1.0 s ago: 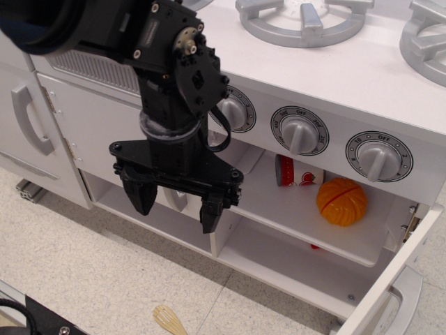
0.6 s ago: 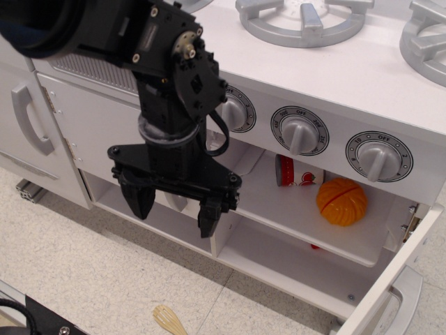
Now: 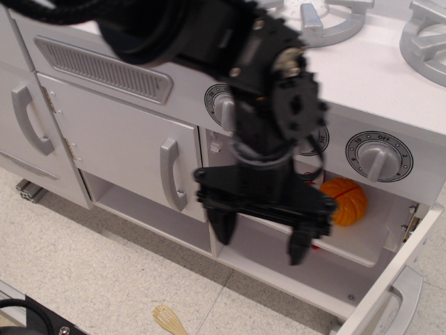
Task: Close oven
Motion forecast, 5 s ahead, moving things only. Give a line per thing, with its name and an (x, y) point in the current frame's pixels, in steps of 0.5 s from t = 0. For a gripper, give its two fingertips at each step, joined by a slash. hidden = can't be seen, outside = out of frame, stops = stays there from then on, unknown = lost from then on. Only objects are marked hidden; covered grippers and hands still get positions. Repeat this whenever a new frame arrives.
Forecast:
white oven door with window: (387, 314) (387, 314) (387, 314) (371, 318) (312, 314) (295, 287) (291, 279) (291, 272) (291, 265) (295, 248) (300, 239)
black robot gripper: (225, 244)/(295, 264) (289, 284)/(363, 313) (316, 309)/(387, 334) (289, 298)/(355, 332) (247, 256)/(310, 285) (233, 254)/(296, 288) (236, 295)/(293, 329) (230, 277)/(286, 303) (224, 260)/(279, 277) (232, 236)/(287, 248) (236, 228)/(289, 238)

